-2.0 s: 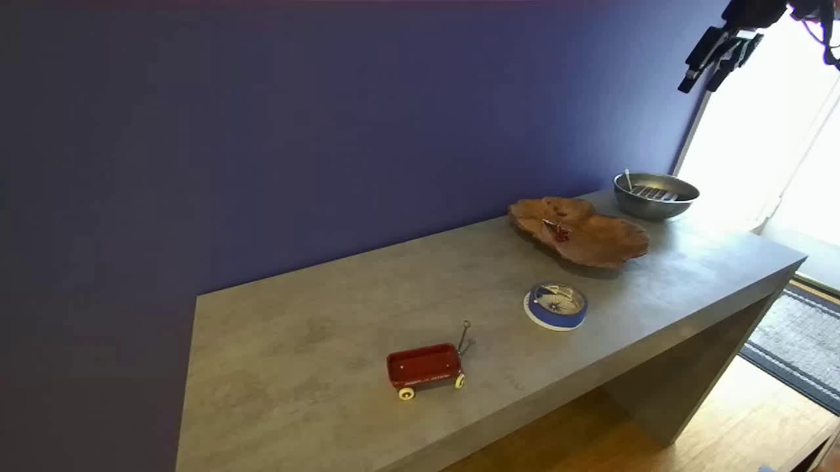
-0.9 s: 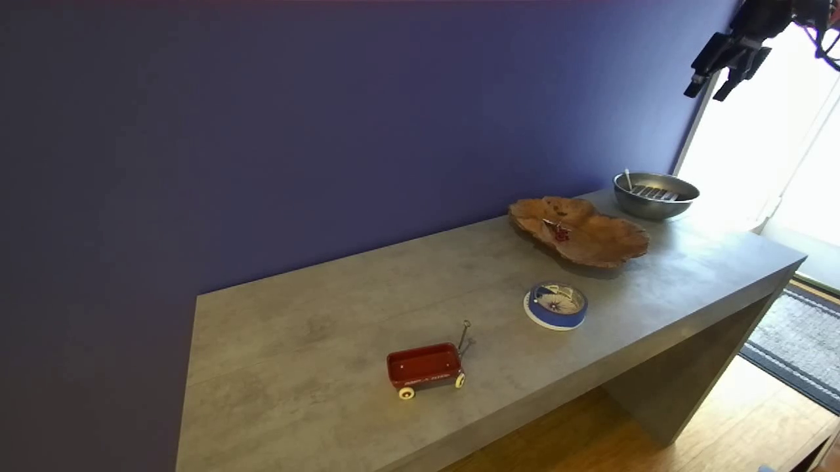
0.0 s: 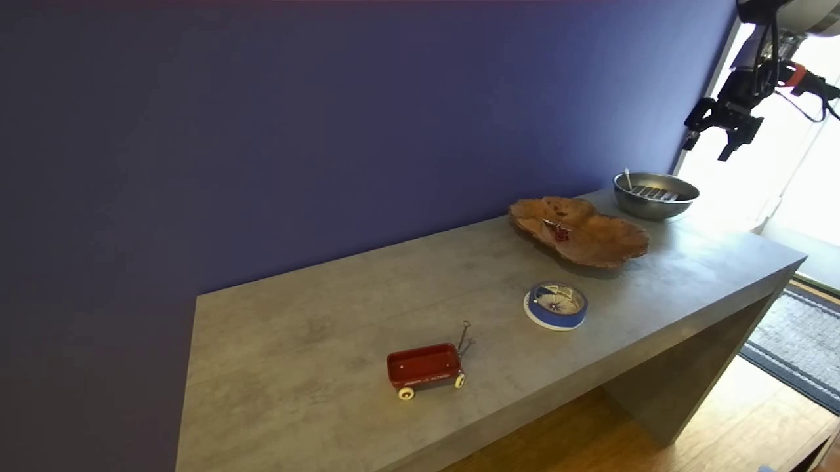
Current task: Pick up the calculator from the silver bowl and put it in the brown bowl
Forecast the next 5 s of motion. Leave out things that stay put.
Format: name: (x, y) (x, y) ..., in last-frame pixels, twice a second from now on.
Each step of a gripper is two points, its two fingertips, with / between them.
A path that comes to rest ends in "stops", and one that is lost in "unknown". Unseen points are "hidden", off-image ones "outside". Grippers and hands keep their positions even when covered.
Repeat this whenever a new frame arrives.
gripper: (722, 162)/(689, 152) (688, 193)/(656, 176) (684, 198)/(652, 181) (672, 211)/(640, 195) (662, 208)/(631, 191) (644, 196)/(629, 186) (639, 190)/(636, 188) (677, 175)/(659, 169) (681, 160)/(653, 154) (672, 158)/(650, 163) (665, 149)/(646, 161)

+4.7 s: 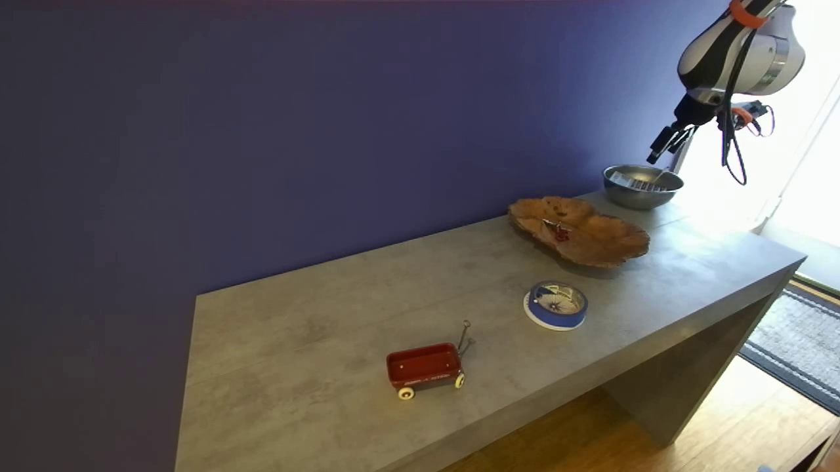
gripper: (670, 152)/(651, 162) (663, 157)/(647, 167) (656, 160)/(646, 168) (656, 171)/(645, 176) (650, 181)/(639, 186) (642, 178)/(630, 184) (641, 172)/(628, 179) (641, 179)/(628, 184) (646, 192)/(635, 194) (647, 197)/(641, 196) (645, 186)/(642, 184)

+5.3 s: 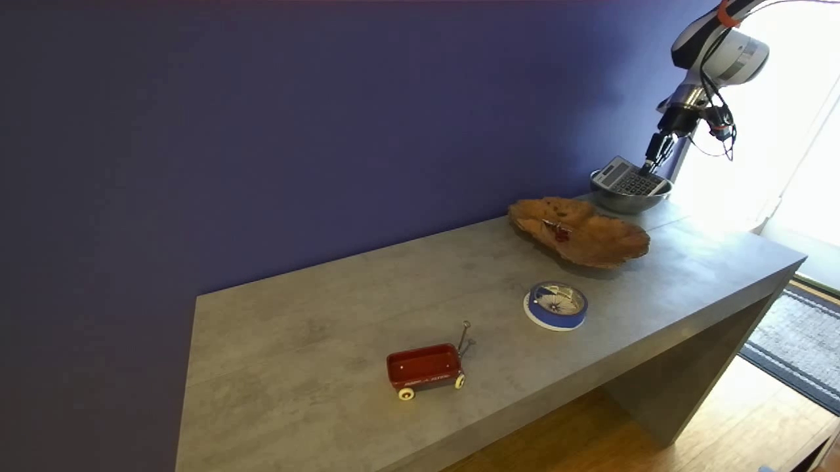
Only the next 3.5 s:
grey calculator: (629, 180) (636, 172) (637, 167) (629, 175) (616, 195) (603, 213) (597, 222) (591, 232)
gripper: (647, 179)/(645, 177) (654, 170)/(653, 167) (655, 160)/(655, 157) (648, 175)/(651, 172) (639, 194)/(642, 192) (617, 203)/(618, 202) (607, 207)/(606, 206) (605, 215)/(603, 215)

